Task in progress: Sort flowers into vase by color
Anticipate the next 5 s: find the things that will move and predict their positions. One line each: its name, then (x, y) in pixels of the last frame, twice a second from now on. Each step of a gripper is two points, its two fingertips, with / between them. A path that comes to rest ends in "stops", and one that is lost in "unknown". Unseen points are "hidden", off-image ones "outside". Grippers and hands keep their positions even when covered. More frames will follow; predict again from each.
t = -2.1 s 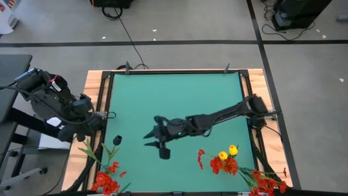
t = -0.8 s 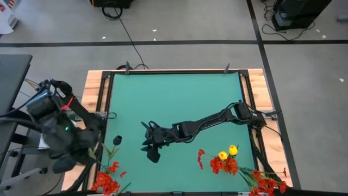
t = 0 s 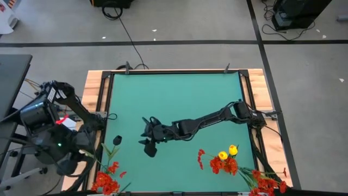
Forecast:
black tulip with short leaves: (112, 154) (112, 154) (113, 154) (116, 158) (119, 159) (122, 159) (122, 161) (122, 161) (123, 162) (124, 162) (126, 159)
robot's left gripper: (97, 155)/(94, 161) (101, 147)/(99, 152) (103, 151)/(102, 156) (108, 158)/(106, 163) (109, 160)/(107, 165) (109, 161)/(106, 166) (109, 163)/(106, 168) (108, 163)/(106, 168) (109, 164)/(107, 168) (109, 165)/(107, 168) (109, 164)/(109, 164)
robot's right gripper: (139, 142)/(141, 136) (139, 134)/(143, 130) (139, 134)/(144, 130) (139, 134)/(144, 131) (140, 138)/(144, 135) stops

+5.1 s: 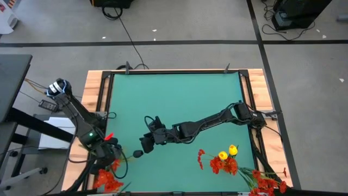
clear glass vase: (111, 167) (114, 160) (118, 154) (120, 150) (118, 150) stops
black tulip with short leaves: (126, 158) (128, 152) (130, 149) (132, 145) (130, 146) (128, 146) stops
black tulip with long leaves: (90, 151) (92, 146) (96, 143) (94, 151) (93, 145) stops
red flower bunch: (109, 176) (114, 170) (121, 164) (125, 155) (119, 159) (116, 162) stops
robot's left gripper: (110, 163)/(110, 163) (114, 154)/(114, 155) (121, 148)/(121, 149) (122, 143)/(120, 149) (118, 144)/(116, 150) (114, 142)/(112, 148) (105, 123)/(102, 129) (69, 158)/(69, 158) (59, 185)/(59, 186) (84, 188)/(84, 188) (97, 164)/(97, 165)
robot's right gripper: (140, 140)/(144, 136) (140, 141)/(144, 138) (140, 142)/(144, 138) (140, 142)/(144, 138) (140, 142)/(144, 138) (139, 139)/(143, 135) (139, 136)/(143, 132) (141, 138)/(146, 134) (146, 142)/(150, 138) (164, 161)/(167, 155) (165, 160)/(169, 155)

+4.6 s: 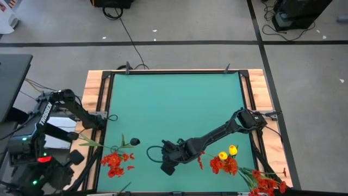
robot's left gripper: (85, 183)/(85, 183) (99, 166)/(99, 166) (100, 179)/(99, 180) (106, 195)/(106, 195) outside outside outside (114, 194)/outside (115, 194)/outside outside outside
robot's right gripper: (166, 161)/(170, 155) (165, 160)/(168, 154) (156, 163)/(159, 157) (152, 160)/(155, 153) (155, 161)/(157, 155) (156, 164)/(158, 157) (156, 164)/(158, 157) (156, 164)/(158, 157) (158, 164)/(160, 157) (159, 167)/(161, 160) (158, 172)/(160, 165)

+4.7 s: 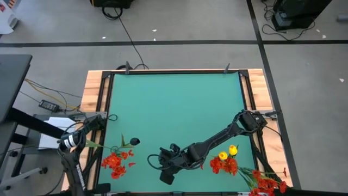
red flower bunch with green stem: hidden hidden hidden (101, 169) (115, 146) (129, 122) (141, 99) (151, 78) (160, 57) (165, 45) (164, 46)
robot's left gripper: outside outside outside (125, 141)/(125, 142) (132, 109)/(132, 110) (151, 96)/(151, 96) (156, 87)/(156, 87) (155, 66)/(154, 71) (143, 47)/(141, 58) (160, 56)/(159, 66) (163, 57)/(162, 64)
robot's right gripper: (159, 168)/(162, 161) (157, 181)/(158, 174) (155, 189)/(153, 181) (158, 162)/(158, 153) (152, 106)/(155, 98) (154, 86)/(156, 80) (158, 75)/(158, 74) (160, 74)/(160, 73) (160, 73)/(161, 72) (158, 78)/(159, 77) (159, 80)/(160, 80)

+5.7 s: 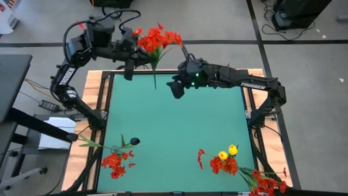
red flower bunch with green stem: (157, 49) (168, 60) (160, 72) (142, 83) (116, 97) (101, 111) (100, 124) (104, 131) (107, 131) (110, 124) (115, 123)
robot's left gripper: (156, 61)/(156, 61) (165, 70)/(165, 71) (170, 84)/(170, 84) (143, 89)/(143, 90) (117, 107)/(117, 107) (108, 119)/(108, 119) (108, 133)/(108, 133) (110, 137)/(109, 137) (112, 136)/(111, 137) (111, 127)/(111, 128) (119, 118)/(119, 119)
robot's right gripper: (166, 85)/(171, 80) (171, 103)/(174, 96) (188, 101)/(191, 95) (185, 104)/(187, 98) (176, 100)/(179, 96) (171, 105)/(175, 104) (170, 105)/(173, 105) (170, 104)/(173, 104) (170, 104)/(173, 104) (169, 103)/(173, 104) (170, 99)/(173, 99)

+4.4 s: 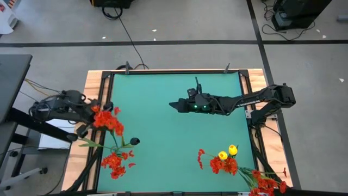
red flower bunch: (117, 162) (117, 162) (117, 162) (117, 162) (117, 162) (121, 161) (118, 161) (109, 161) (109, 161) stops
red flower bunch with green stem: (109, 124) (114, 123) (120, 122) (115, 123) (107, 128) (105, 132) (102, 134) (99, 134) (105, 129) (115, 122) (120, 130)
robot's left gripper: (112, 130)/(112, 131) (115, 118)/(114, 118) (120, 123)/(120, 124) (118, 135)/(117, 135) (113, 131)/(113, 132) (109, 137)/(108, 137) (107, 138)/(107, 138) (102, 140)/(101, 141) (108, 136)/(107, 136) (115, 129)/(115, 129) (120, 136)/(119, 136)

